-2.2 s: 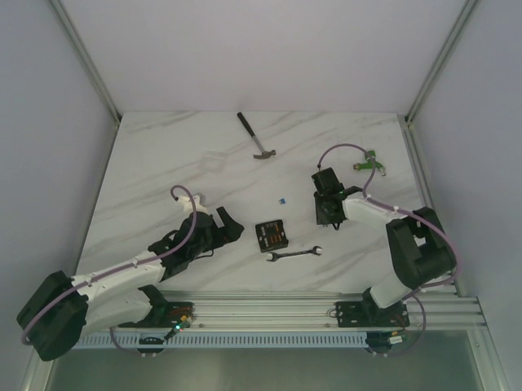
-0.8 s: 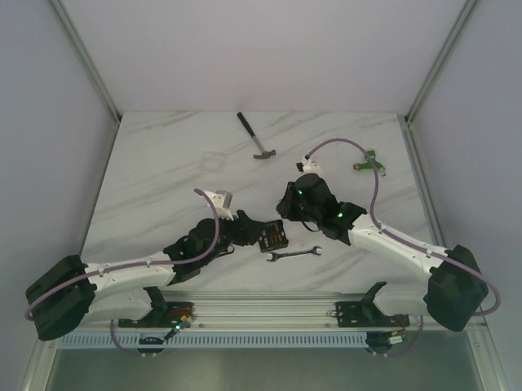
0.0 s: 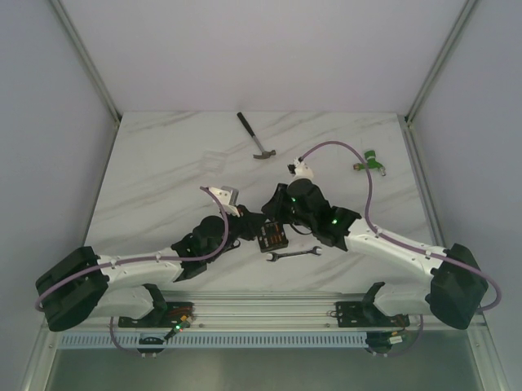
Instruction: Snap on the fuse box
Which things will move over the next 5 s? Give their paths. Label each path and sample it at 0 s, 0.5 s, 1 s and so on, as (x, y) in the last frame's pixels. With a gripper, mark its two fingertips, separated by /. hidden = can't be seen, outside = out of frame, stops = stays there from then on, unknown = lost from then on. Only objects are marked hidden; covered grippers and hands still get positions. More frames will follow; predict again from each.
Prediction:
left gripper: (243, 206)/(265, 217) (256, 212)/(261, 216) (254, 209)/(255, 212) (255, 213)/(256, 216) (256, 216)/(257, 220) (257, 220)/(258, 224) (250, 219)/(258, 229) (240, 215)/(257, 236) (234, 212)/(256, 234) (227, 209)/(251, 229) (223, 208)/(248, 228)
right gripper: (262, 209)/(264, 213) (259, 209)/(261, 213) (265, 201)/(268, 206) (265, 207)/(268, 211) (266, 213)/(268, 216) (266, 219)/(268, 222) (267, 221)/(270, 223) (269, 224)/(273, 225) (268, 228)/(272, 228) stops

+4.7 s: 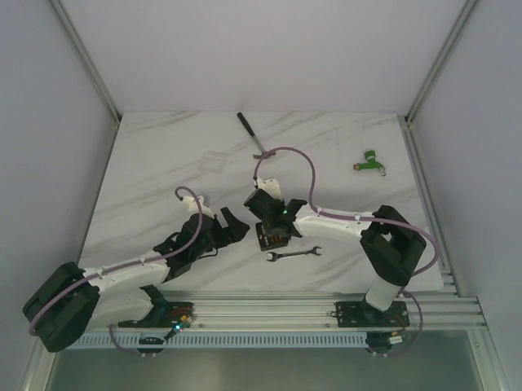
black fuse box: (272, 235) (272, 235) (272, 235) (272, 235) (272, 235) (269, 236) (265, 239) (263, 241) stops
right gripper: (267, 231)/(271, 231) (266, 232)/(270, 232) (266, 232)/(270, 232) (266, 232)/(270, 232) (266, 231)/(270, 231) (264, 232)/(268, 232) (262, 234)/(266, 233) (260, 236)/(264, 235) (259, 237)/(263, 236) stops

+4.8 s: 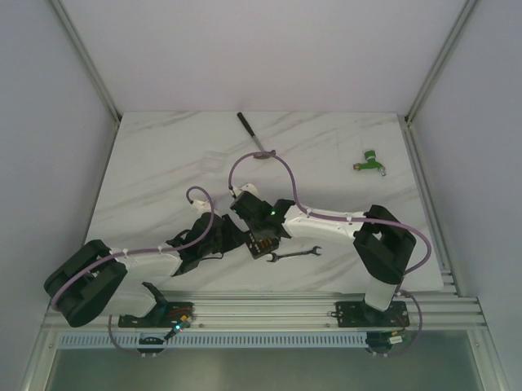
left gripper: (227, 214)/(246, 236) (227, 214)/(246, 236) (224, 210)/(249, 231) (205, 212)/(232, 231) (193, 212)/(222, 227) stops

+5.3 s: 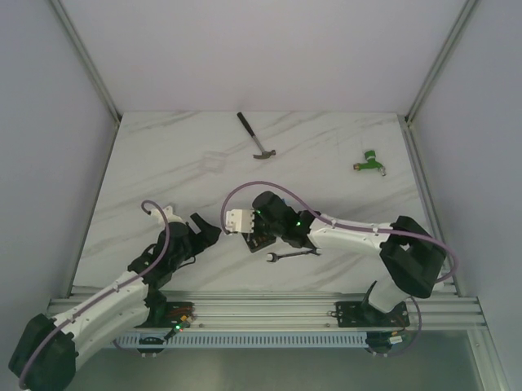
left gripper: (194, 213)/(221, 230) (196, 213)/(222, 232) (197, 213)/(222, 232) (197, 213)/(222, 232) (197, 213)/(223, 232) (197, 213)/(224, 232) (198, 211)/(227, 226) (202, 202)/(236, 212) (204, 200)/(235, 212) (199, 206)/(227, 220) (198, 208)/(225, 222)
right gripper: (254, 231)/(258, 231) (255, 236)/(258, 234) (254, 237)/(258, 235) (254, 236)/(257, 235) (253, 232)/(256, 231) (254, 223)/(258, 223) (257, 210)/(261, 213) (261, 203)/(263, 207) (260, 210)/(264, 213) (251, 221)/(258, 223) (250, 224)/(255, 226)

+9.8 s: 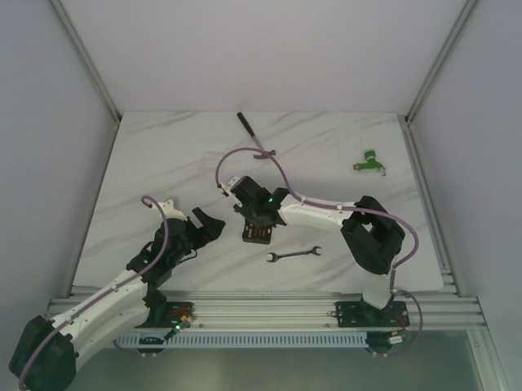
left gripper: (196, 208)/(225, 222) (196, 208)/(225, 222) (198, 208)/(227, 224) (205, 207)/(232, 226) (218, 206)/(244, 228) (233, 212)/(255, 235) (231, 209)/(252, 232) (230, 208)/(250, 231) stops
right gripper: (254, 225)/(259, 224) (256, 222)/(260, 222) (258, 218)/(262, 218) (260, 219)/(264, 219) (264, 225)/(268, 226) stops

